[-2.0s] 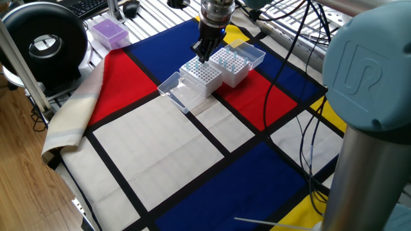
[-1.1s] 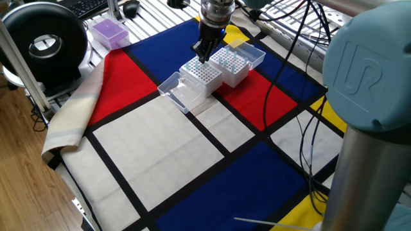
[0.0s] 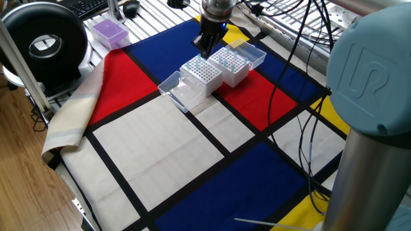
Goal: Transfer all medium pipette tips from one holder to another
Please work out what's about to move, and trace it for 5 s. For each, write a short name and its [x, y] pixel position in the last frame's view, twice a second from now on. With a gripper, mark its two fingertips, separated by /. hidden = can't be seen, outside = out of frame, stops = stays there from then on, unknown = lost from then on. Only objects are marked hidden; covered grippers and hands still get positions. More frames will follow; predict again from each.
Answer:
light blue pipette tip: [205, 63] [206, 58] [207, 55] [214, 45] [218, 43] [219, 42] [219, 42] [222, 42] stops
gripper: [204, 56]/[207, 55] [206, 50]/[208, 49] [208, 45]/[210, 43] [212, 39]/[214, 38] [217, 37]/[219, 35] [220, 36]/[221, 35] stops

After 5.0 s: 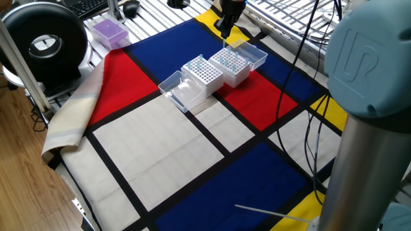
gripper: [223, 37]/[224, 36] [223, 37]/[224, 36] [223, 37]/[224, 36] [223, 38]/[224, 37] [224, 38]/[226, 37] [224, 39]/[225, 37] [223, 39]/[224, 38] [223, 42]/[226, 40] [225, 45]/[228, 42] stops

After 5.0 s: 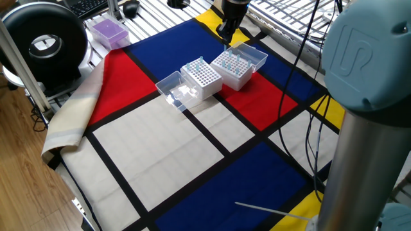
gripper: [218, 46]/[222, 42] [206, 47]/[211, 43] [198, 50]/[203, 46] [195, 53]/[200, 49] [195, 56]/[201, 52] [197, 58]/[202, 54] [199, 59]/[204, 55] [199, 60]/[204, 56] [199, 60]/[203, 57] [200, 59]/[203, 56] [200, 54]/[203, 52]

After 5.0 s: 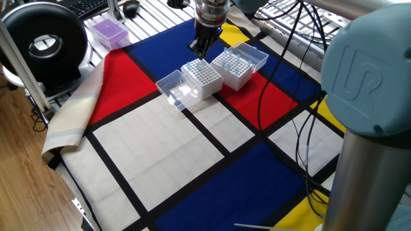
light blue pipette tip: [202, 64] [202, 64] [207, 52] [207, 51] [214, 49] [217, 50] [217, 52] [216, 53] [217, 56] [217, 59] [217, 61]
gripper: [200, 59]/[203, 56] [200, 54]/[203, 52] [203, 47]/[206, 45] [205, 43]/[208, 41] [209, 41]/[211, 39] [213, 42]/[216, 40] [214, 43]/[217, 41] [214, 46]/[217, 44] [214, 48]/[217, 46] [213, 52]/[219, 48] [214, 56]/[219, 51]

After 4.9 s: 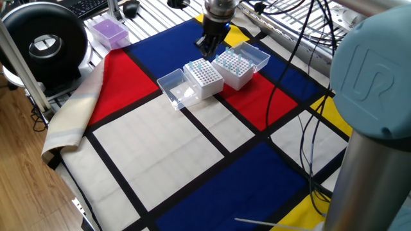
light blue pipette tip: [200, 70] [200, 70] [200, 70] [200, 70] [200, 71] [200, 71] [199, 70] [199, 68] [200, 63] [204, 53] [212, 48]
gripper: [204, 59]/[211, 55] [198, 62]/[205, 58] [195, 64]/[202, 60] [195, 66]/[201, 62] [195, 68]/[202, 64] [195, 67]/[200, 64] [196, 65]/[200, 63] [196, 62]/[199, 60] [197, 55]/[200, 53] [201, 47]/[203, 46] [207, 40]/[209, 38]

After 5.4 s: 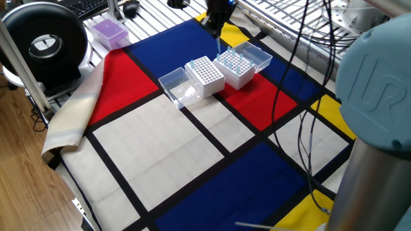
light blue pipette tip: [219, 44] [227, 46] [231, 48] [231, 50] [231, 50] [231, 51] [231, 53] [231, 54] stops
gripper: [217, 37]/[220, 36] [226, 39]/[228, 37] [229, 42]/[231, 40] [230, 44]/[232, 42] [230, 45]/[232, 44] [229, 46]/[231, 44] [229, 47]/[231, 45] [227, 49]/[232, 45] [228, 51]/[234, 46] [224, 52]/[230, 47] [211, 52]/[217, 48]

